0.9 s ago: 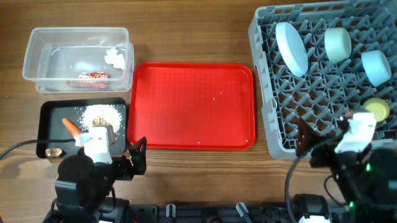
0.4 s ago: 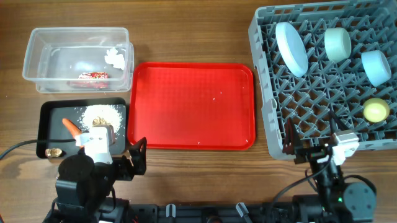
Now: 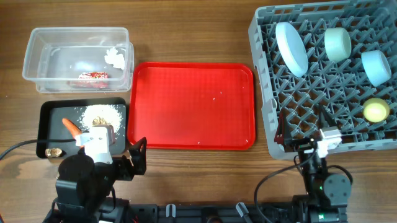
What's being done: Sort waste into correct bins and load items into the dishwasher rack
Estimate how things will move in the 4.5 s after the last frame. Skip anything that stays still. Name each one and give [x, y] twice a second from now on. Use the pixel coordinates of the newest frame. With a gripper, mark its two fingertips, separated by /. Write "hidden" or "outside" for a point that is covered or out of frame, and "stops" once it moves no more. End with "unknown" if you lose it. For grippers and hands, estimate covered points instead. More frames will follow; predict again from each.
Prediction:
robot's left gripper: [111, 138]/[145, 139] [111, 138]/[145, 139] [111, 138]/[145, 139] [111, 138]/[145, 139] [103, 137]/[136, 135] [107, 117]/[138, 118] stops
robot's right gripper: [283, 108]/[318, 105] [278, 113]/[311, 111] stops

